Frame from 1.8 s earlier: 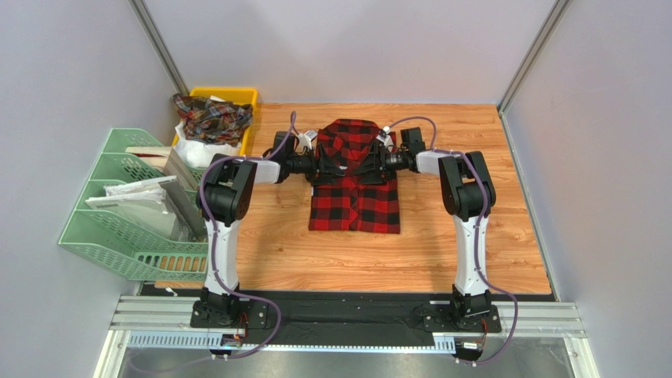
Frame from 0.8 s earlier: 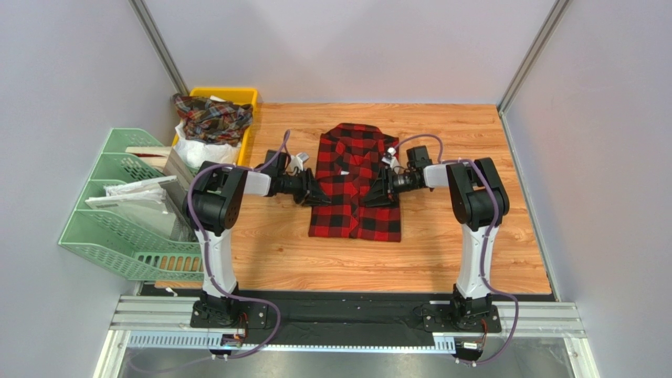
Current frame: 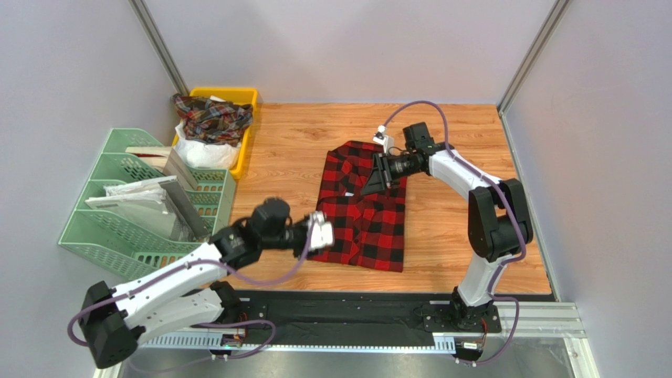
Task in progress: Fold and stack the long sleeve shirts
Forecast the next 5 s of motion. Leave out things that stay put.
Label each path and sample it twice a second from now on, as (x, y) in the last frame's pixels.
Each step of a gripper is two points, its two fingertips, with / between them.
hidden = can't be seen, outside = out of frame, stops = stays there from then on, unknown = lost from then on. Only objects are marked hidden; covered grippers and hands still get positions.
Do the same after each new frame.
red and black plaid shirt: (360, 207) (360, 207) (359, 215) (355, 230) (356, 223) (357, 220) (357, 219) (357, 219) (357, 219) (357, 219) (355, 213)
robot's left gripper: (328, 230)/(329, 246) (339, 255)/(333, 272) (345, 262)/(345, 262) (338, 275)/(338, 275) (350, 229)/(350, 229) (333, 200)/(335, 209) (321, 202)/(325, 207) (323, 206)/(327, 209) (322, 210)/(326, 213) (324, 212)/(325, 213) (320, 212)/(320, 212)
robot's right gripper: (361, 194)/(363, 194) (356, 216)/(358, 216) (351, 228)/(353, 227) (354, 206)/(357, 205) (358, 202)/(362, 200) (385, 188)/(398, 185) (393, 226)/(408, 222) (393, 224)/(399, 222) (394, 231)/(403, 227) (397, 231)/(397, 231) (395, 223)/(395, 223)

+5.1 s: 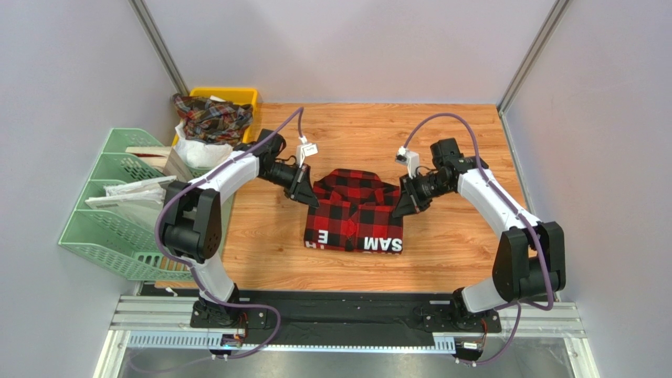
red and black plaid shirt: (355, 212) (352, 198) (346, 226) (347, 232) (350, 224) stops
robot's left gripper: (319, 205)/(319, 205) (319, 193)/(319, 193) (310, 230)/(310, 230) (307, 222)/(307, 222) (321, 181)/(321, 181) (318, 201)/(318, 201) (310, 189)/(310, 189) (301, 187)/(306, 187) (325, 228)/(331, 232) (321, 246)/(329, 240) (331, 179)/(338, 181)
robot's right gripper: (394, 215)/(394, 215) (388, 196)/(388, 196) (382, 234)/(382, 234) (388, 228)/(388, 228) (391, 194)/(391, 194) (389, 206)/(389, 206) (385, 192)/(385, 192) (384, 191)/(399, 188) (354, 225)/(364, 222) (358, 237)/(370, 244) (362, 194)/(366, 194)

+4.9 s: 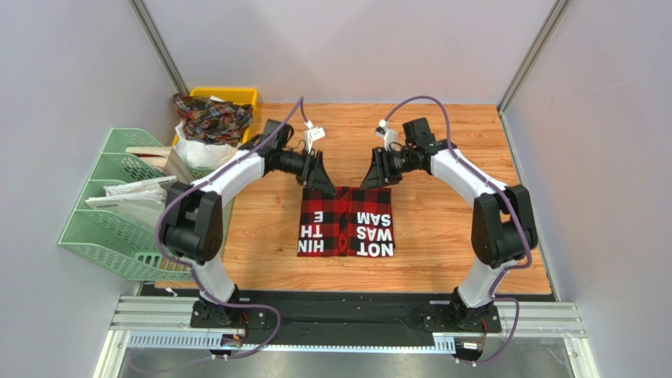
red and black plaid shirt: (345, 222) (357, 220) (356, 224) (356, 223) (354, 222) (342, 198) (319, 125) (335, 182) (340, 190) (347, 196) (365, 208)
robot's left gripper: (330, 189)/(336, 192) (324, 211)/(329, 211) (297, 208)/(309, 207) (318, 208)/(329, 204) (340, 226)/(344, 224) (329, 200)/(330, 200) (318, 131)/(318, 133) (333, 200)/(333, 201) (343, 184)/(347, 203) (308, 184)/(310, 188) (369, 249)/(371, 255)
robot's right gripper: (362, 188)/(367, 188) (362, 193)/(367, 193) (351, 193)/(363, 184) (371, 226)/(383, 218) (372, 225)/(383, 217) (386, 214)/(403, 207) (415, 194)/(436, 191) (415, 202)/(436, 201) (408, 208)/(427, 210) (403, 217)/(415, 221) (412, 203)/(424, 206)

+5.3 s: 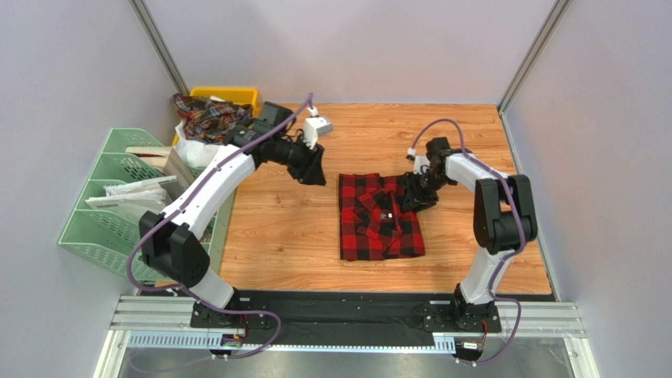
red and black plaid shirt: (379, 216) (342, 224) (343, 222) (343, 225) (343, 226) (343, 226) (343, 226) (343, 226) (343, 214) (353, 221) (350, 217)
robot's left gripper: (323, 179)/(328, 185) (294, 199)/(300, 201) (296, 206)/(302, 206) (311, 239)/(314, 239) (311, 183)/(316, 186) (306, 208)/(310, 214) (306, 215)/(308, 217) (306, 214)/(306, 214) (308, 185)/(308, 185) (309, 212)/(309, 212) (308, 198)/(308, 198)
robot's right gripper: (403, 212)/(411, 212) (355, 203)/(356, 196) (359, 184)/(361, 167) (390, 204)/(397, 194) (382, 217)/(389, 209) (374, 229)/(382, 221) (377, 229)/(378, 228) (378, 226)/(378, 226) (381, 200)/(381, 200) stops

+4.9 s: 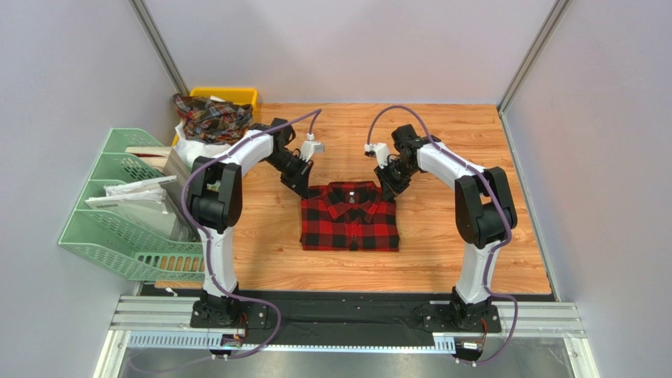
red and black plaid shirt: (350, 217) (350, 217) (350, 217) (403, 206) (452, 195) (471, 191) (471, 188) (469, 173) (468, 143) (466, 129) (465, 126)
robot's left gripper: (308, 198)/(308, 198) (286, 183)/(301, 189) (273, 163)/(293, 177) (271, 171)/(291, 183) (274, 167)/(294, 179) (272, 164)/(292, 177) (268, 159)/(290, 173) (265, 158)/(287, 172) (264, 162)/(286, 174) (263, 164)/(285, 175) (269, 160)/(290, 167)
robot's right gripper: (386, 200)/(386, 200) (392, 192)/(412, 181) (336, 232)/(358, 215) (369, 220)/(391, 206) (447, 206)/(467, 195) (461, 200)/(484, 191) (454, 235)/(482, 234) (456, 207)/(483, 208) (456, 174)/(482, 176) (452, 152)/(477, 153) (460, 120)/(490, 118)

